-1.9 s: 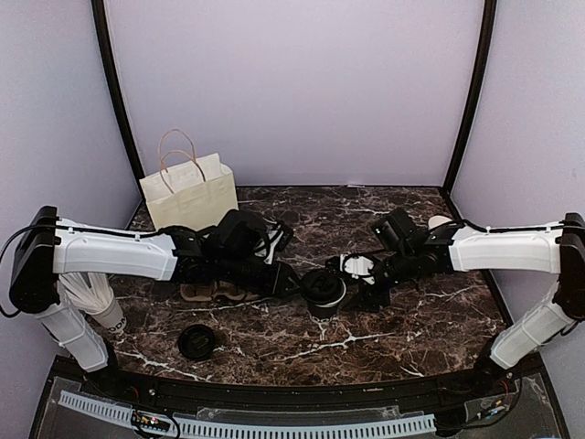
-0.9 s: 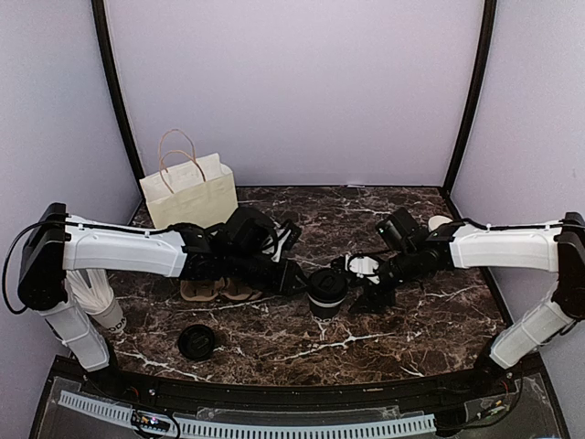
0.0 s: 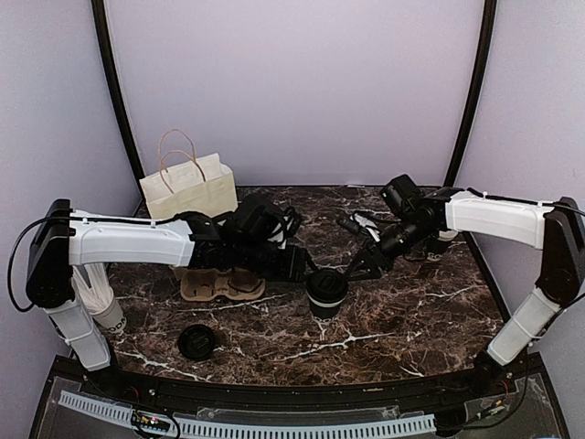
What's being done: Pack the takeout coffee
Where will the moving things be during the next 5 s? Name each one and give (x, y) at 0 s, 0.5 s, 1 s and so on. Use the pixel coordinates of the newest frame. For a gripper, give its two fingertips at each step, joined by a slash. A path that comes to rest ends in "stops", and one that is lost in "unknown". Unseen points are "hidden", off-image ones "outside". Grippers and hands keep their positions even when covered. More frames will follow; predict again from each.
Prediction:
robot's left gripper: (299, 273)/(317, 274) (302, 281)/(317, 280) (306, 282)/(320, 282) (309, 282)/(322, 281) (308, 285)/(319, 283) (309, 285)/(319, 283) (311, 287)/(322, 285) stops
robot's right gripper: (346, 278)/(351, 269) (345, 283)/(349, 277) (345, 285)/(348, 282) (346, 287)/(348, 287) (346, 288)/(348, 288) (344, 288)/(350, 283) (350, 305)/(358, 299) (346, 306)/(353, 303) stops

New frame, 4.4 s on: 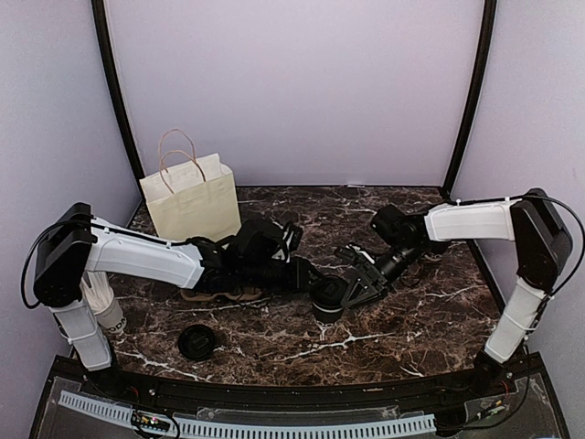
black plastic lid: (329, 291) (329, 291) (328, 289) (327, 286) (327, 284) (326, 282) (326, 281) (328, 279) (332, 279) stops
robot's left gripper: (311, 288)/(322, 286) (310, 290)/(320, 287) (310, 286)/(321, 285) (307, 277)/(320, 277) (299, 270)/(317, 274) (282, 275)/(300, 277) (304, 298)/(320, 299) (305, 292)/(320, 291) (302, 281)/(317, 279) stops
robot's right gripper: (346, 308)/(352, 309) (345, 309)/(353, 308) (342, 308)/(351, 304) (344, 299)/(353, 291) (351, 283)/(360, 273) (334, 269)/(342, 259) (330, 274)/(336, 266) (341, 286)/(347, 277) (354, 298)/(358, 289) (360, 286)/(365, 273) (341, 282)/(344, 252)

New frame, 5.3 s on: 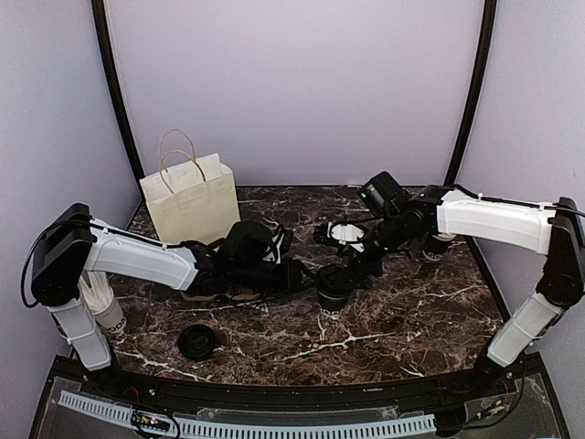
black paper coffee cup: (334, 293) (339, 293) (345, 294) (354, 301) (371, 305) (378, 303) (365, 306) (353, 312) (341, 317) (333, 324) (328, 329)
black plastic lid: (335, 279) (341, 280) (346, 282) (349, 290) (370, 295) (382, 291) (372, 288) (365, 291) (348, 297) (335, 304) (328, 317)
robot's left gripper: (305, 286)/(317, 282) (309, 284)/(320, 280) (316, 290)/(326, 286) (312, 286)/(324, 284) (305, 277)/(319, 276) (317, 283)/(332, 285) (315, 278)/(336, 281) (308, 283)/(328, 287) (304, 309)/(322, 314) (287, 322)/(305, 328) (284, 311)/(303, 316)
robot's right gripper: (337, 288)/(339, 256) (334, 294)/(334, 266) (331, 295)/(333, 268) (331, 300)/(332, 272) (352, 292)/(353, 262) (367, 286)/(369, 257) (389, 309)/(391, 274) (372, 321)/(372, 290) (361, 320)/(360, 291) (351, 320)/(348, 289) (352, 327)/(347, 295)

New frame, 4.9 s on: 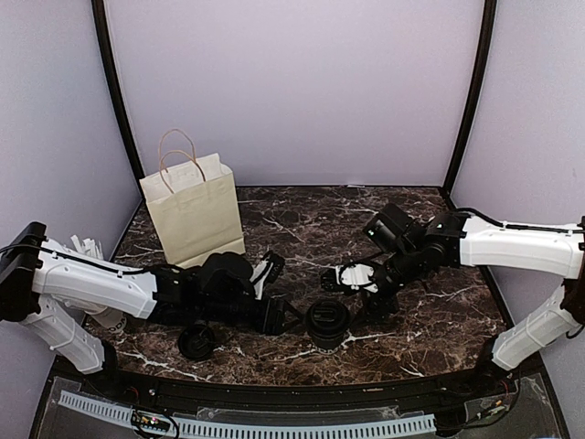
black paper coffee cup: (328, 329) (330, 329) (333, 329) (332, 327) (330, 326) (329, 324) (329, 324) (329, 324) (329, 323) (328, 322) (348, 295)
black plastic lid: (328, 316) (331, 318) (334, 319) (333, 317) (331, 315) (330, 313) (329, 313) (329, 313) (329, 312) (328, 311) (349, 283)
robot's left gripper: (283, 313)/(302, 318) (307, 291)/(327, 295) (311, 305)/(329, 309) (312, 305)/(329, 308) (313, 304)/(331, 305) (311, 294)/(331, 298) (307, 262)/(330, 270) (245, 274)/(270, 280) (235, 278)/(260, 281) stops
robot's right gripper: (351, 327)/(347, 295) (366, 304)/(367, 277) (362, 323)/(362, 313) (359, 325)/(359, 318) (352, 324)/(355, 324) (349, 295)/(352, 288) (359, 280)/(359, 257) (348, 311)/(341, 271) (340, 331)/(330, 292) (336, 325)/(329, 294) (347, 301)/(346, 274)

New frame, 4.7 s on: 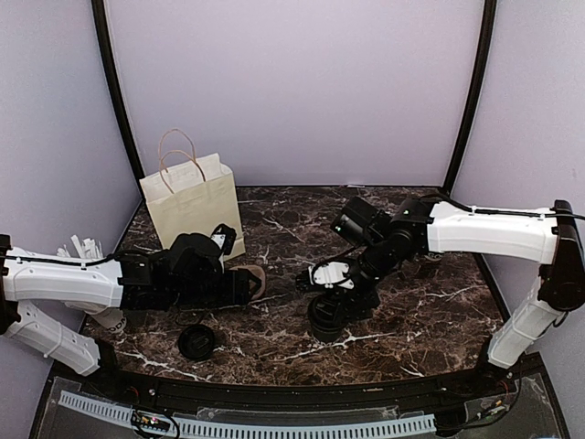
black paper coffee cup: (328, 321) (367, 272) (397, 243) (401, 241) stops
black plastic lid: (328, 310) (369, 258) (399, 229) (405, 227) stops
robot's left gripper: (236, 281)/(260, 283) (236, 281)/(260, 283) (236, 280)/(260, 282) (229, 280)/(254, 282) (202, 262)/(229, 263) (195, 254)/(217, 256) (163, 128)/(194, 129) (178, 162)/(207, 175) (181, 168)/(186, 171) (212, 164)/(214, 165) (185, 180)/(198, 183)
robot's right gripper: (336, 323)/(330, 294) (368, 268)/(374, 246) (396, 234)/(409, 219) (399, 232)/(418, 217) (399, 206)/(420, 190) (389, 253)/(399, 236) (389, 258)/(396, 240) (389, 256)/(395, 239) (386, 259)/(392, 246) stops

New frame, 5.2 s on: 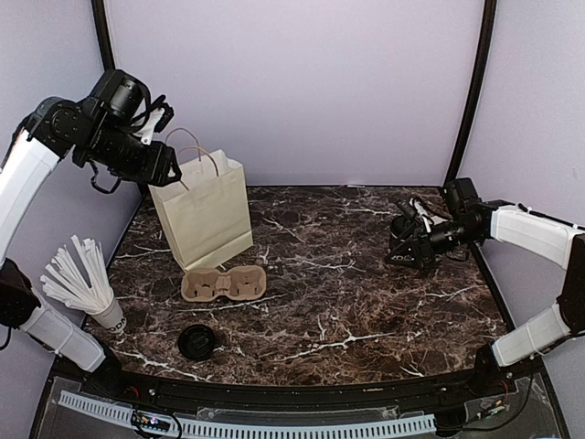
cream paper bag: (203, 212) (203, 212) (234, 208) (277, 217) (307, 232) (311, 239) (314, 244) stops
brown cardboard cup carrier: (224, 284) (224, 284) (228, 285) (231, 288) (232, 290) (232, 291) (231, 291) (231, 291) (229, 287) (218, 271) (214, 260)
robot's left gripper: (158, 174)/(180, 177) (186, 171)/(189, 171) (216, 150)/(218, 150) (279, 169)/(280, 169) (304, 183)/(305, 184) (279, 187)/(290, 198) (201, 226)/(215, 231) (217, 277)/(230, 277) (213, 278)/(215, 278) (212, 255)/(213, 255) (229, 236)/(233, 236)
robot's right gripper: (387, 259)/(392, 246) (389, 258)/(395, 243) (390, 258)/(397, 243) (393, 254)/(402, 241) (395, 252)/(405, 239) stops

